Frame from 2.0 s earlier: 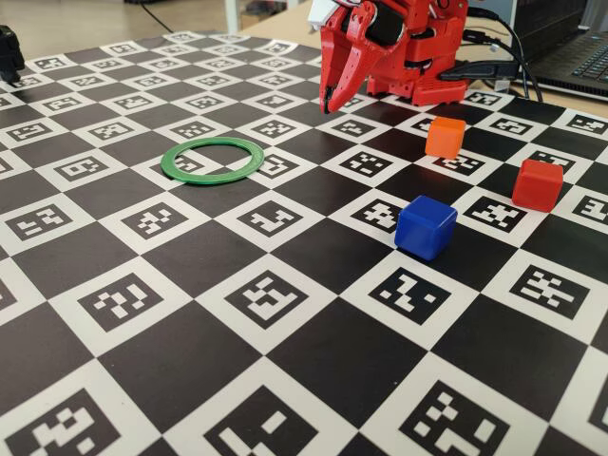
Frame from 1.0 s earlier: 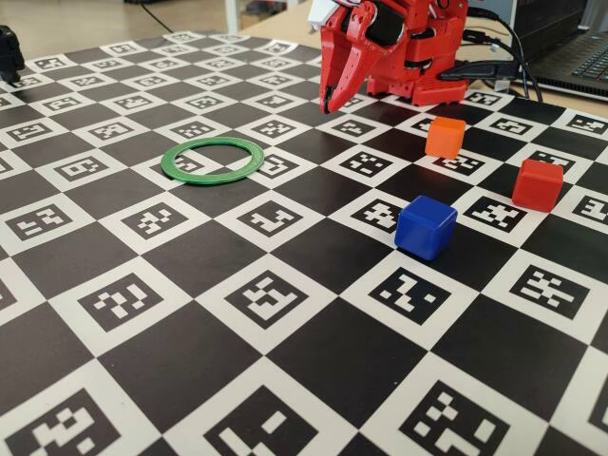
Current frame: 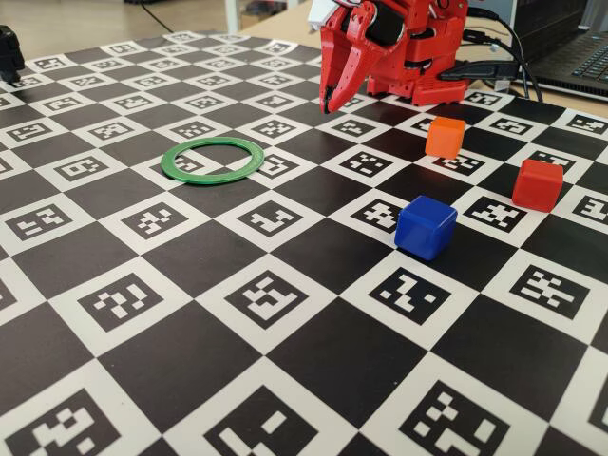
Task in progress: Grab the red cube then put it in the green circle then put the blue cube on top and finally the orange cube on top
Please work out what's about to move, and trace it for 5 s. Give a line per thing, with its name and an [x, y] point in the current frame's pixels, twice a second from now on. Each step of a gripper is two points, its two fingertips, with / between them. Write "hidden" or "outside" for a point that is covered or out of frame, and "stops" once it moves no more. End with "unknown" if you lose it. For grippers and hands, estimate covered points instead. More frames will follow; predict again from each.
red robot gripper: [331, 111]/[324, 112] [331, 111]/[324, 112] [331, 111]/[324, 112] [331, 110]/[324, 111] [333, 104]/[327, 105] [334, 99]/[329, 101] outside outside outside outside [552, 184]/[541, 156]

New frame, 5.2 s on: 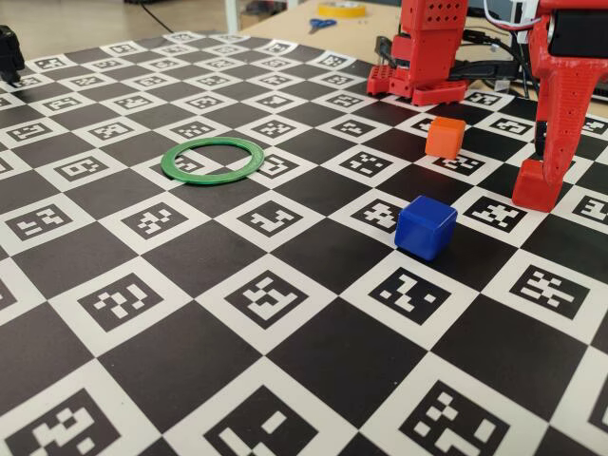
red cube: [538, 185] [538, 185] [538, 185] [538, 185] [525, 164] [512, 143] [465, 100] [412, 60] hidden [179, 33] [188, 96]
red robot gripper: [552, 184]/[541, 156] [548, 198]/[539, 166] [545, 211]/[537, 176] [541, 219]/[536, 182] [530, 194]/[524, 162] [518, 170]/[512, 142] [471, 107]/[468, 100] [418, 41]/[418, 59] outside [152, 45]/[200, 36] [162, 110]/[203, 96]

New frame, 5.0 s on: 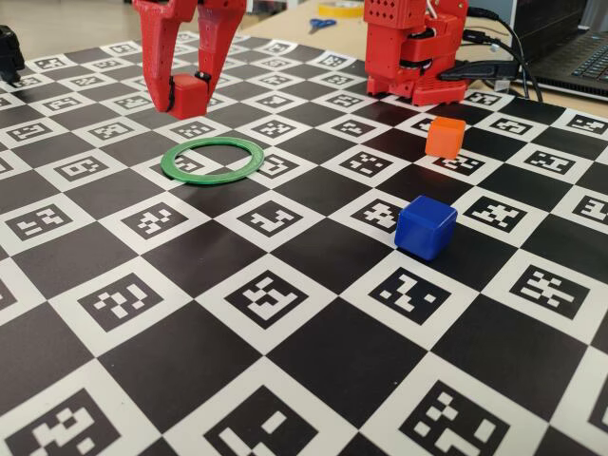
red cube: [188, 96] [204, 121] [216, 136] [218, 141] stops
red robot gripper: [162, 110]/[203, 96] [181, 136]/[219, 120] [193, 152]/[230, 133] [196, 158]/[233, 139] [197, 162]/[234, 142] [185, 166]/[234, 144] [173, 159]/[237, 138] [172, 103]/[251, 93] [188, 54]/[277, 54] [264, 76]/[343, 75] [340, 99]/[409, 96]

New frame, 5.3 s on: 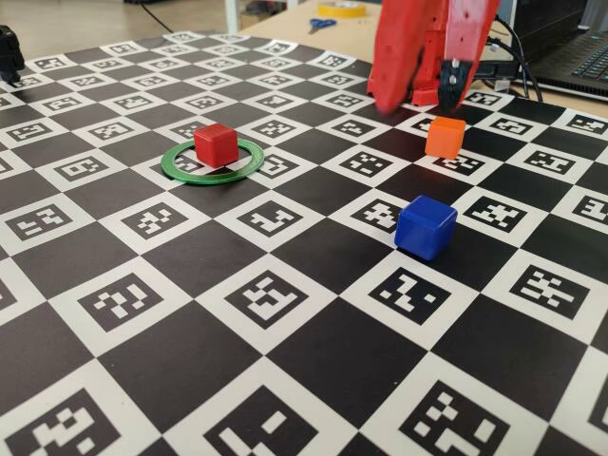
blue cube: [426, 227] [426, 227] [426, 227] [426, 227] [426, 227] [426, 227] [430, 224] [422, 183] [357, 89] [268, 32] [220, 30]
red robot gripper: [386, 112]/[448, 108] [377, 187]/[441, 162] [390, 236]/[445, 197] [389, 253]/[444, 213] [391, 260]/[442, 220] [395, 263]/[441, 225] [411, 255]/[442, 224] [406, 213]/[434, 182] [341, 116]/[373, 88] [244, 53]/[284, 32] [192, 47]/[237, 34]

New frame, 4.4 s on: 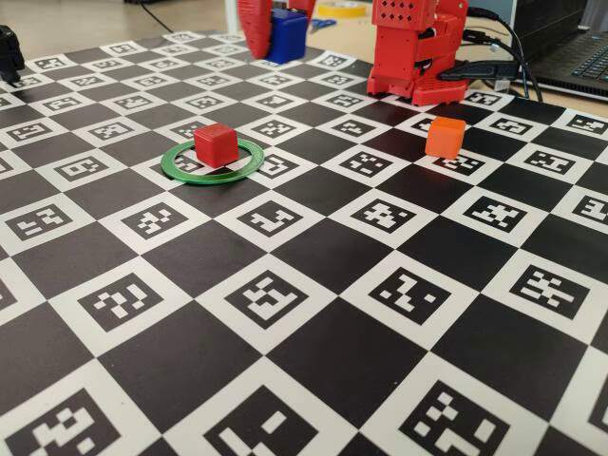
blue cube: [282, 36] [220, 23] [217, 55] [215, 87] [215, 100] [217, 107] [218, 112] [215, 114] stops
red robot gripper: [259, 58]/[298, 35] [193, 40]/[238, 27] [190, 72]/[234, 59] [188, 105]/[231, 91] [189, 117]/[232, 104] [191, 124]/[233, 112] [190, 128]/[235, 115] [174, 126]/[242, 114] [154, 87]/[241, 86] outside outside

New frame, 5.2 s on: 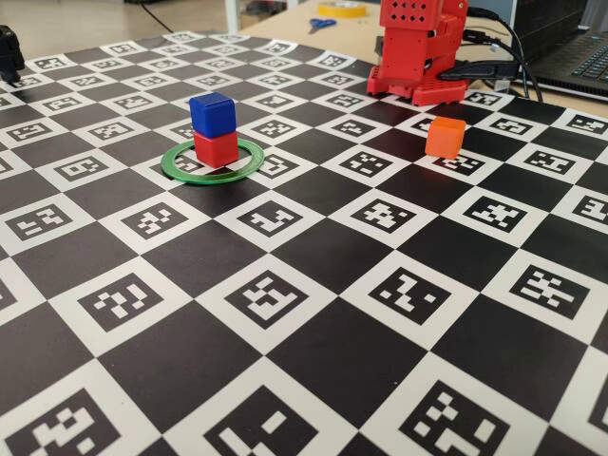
orange cube: [445, 138] [445, 138] [445, 138] [445, 138] [445, 138] [444, 138] [441, 140] [439, 142] [398, 80] [351, 24] [270, 3]
red robot gripper: outside [418, 48]/[453, 42] [432, 115]/[457, 95] [437, 137]/[459, 116] [435, 150]/[457, 129] [432, 159]/[454, 137] [431, 159]/[451, 138] [430, 159]/[448, 140] [384, 94]/[411, 78] [332, 36]/[368, 21] [245, 10]/[290, 0]

